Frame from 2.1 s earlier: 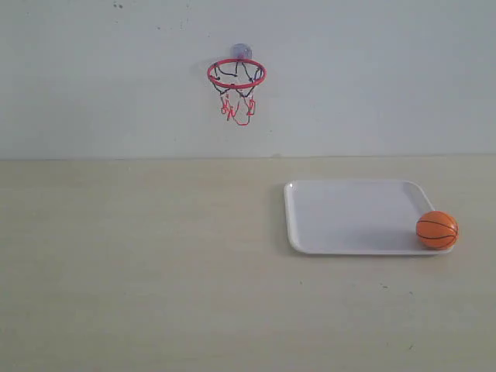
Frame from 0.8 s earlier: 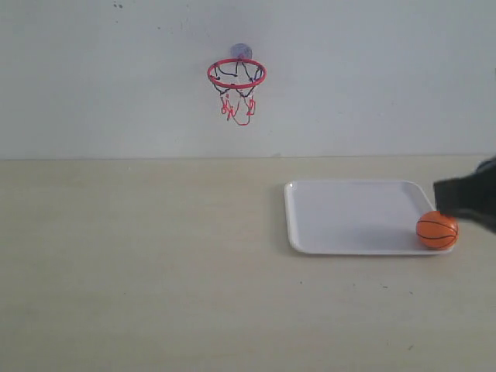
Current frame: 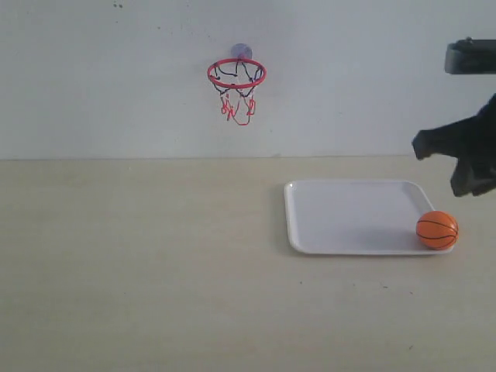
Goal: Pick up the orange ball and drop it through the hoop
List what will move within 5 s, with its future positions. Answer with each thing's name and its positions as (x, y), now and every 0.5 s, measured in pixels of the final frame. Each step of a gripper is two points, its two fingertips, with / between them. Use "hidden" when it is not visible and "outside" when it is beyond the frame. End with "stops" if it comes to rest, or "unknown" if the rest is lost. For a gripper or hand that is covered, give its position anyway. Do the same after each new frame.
small orange basketball: (437, 229) (437, 229) (437, 229) (435, 229) (407, 194) (359, 130) (311, 65) (273, 34) (251, 35) (234, 54) (223, 111)
robot's right gripper: (459, 192)/(474, 191) (417, 211)/(481, 202) (415, 219)/(474, 215) (404, 227)/(458, 225) (407, 231)/(449, 229) (408, 229)/(447, 227) (317, 66)/(347, 81) (250, 22)/(276, 42) (242, 30)/(265, 51) (224, 22)/(253, 44) (216, 27)/(262, 55)

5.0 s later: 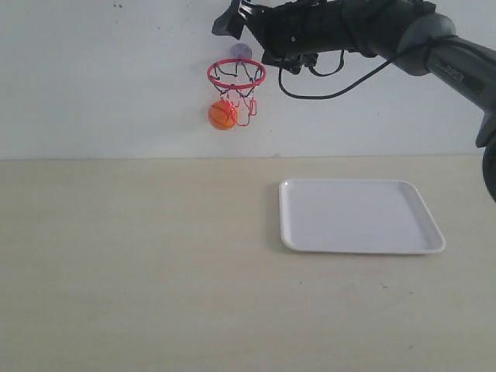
small orange basketball: (222, 115) (189, 151) (176, 152) (164, 152) (153, 153) stops
robot's right gripper: (215, 31)/(262, 58) (252, 106)/(273, 113) (280, 172)/(280, 172) (295, 329)/(295, 329) outside outside (331, 350)/(331, 350) (431, 187)/(431, 187) outside outside outside

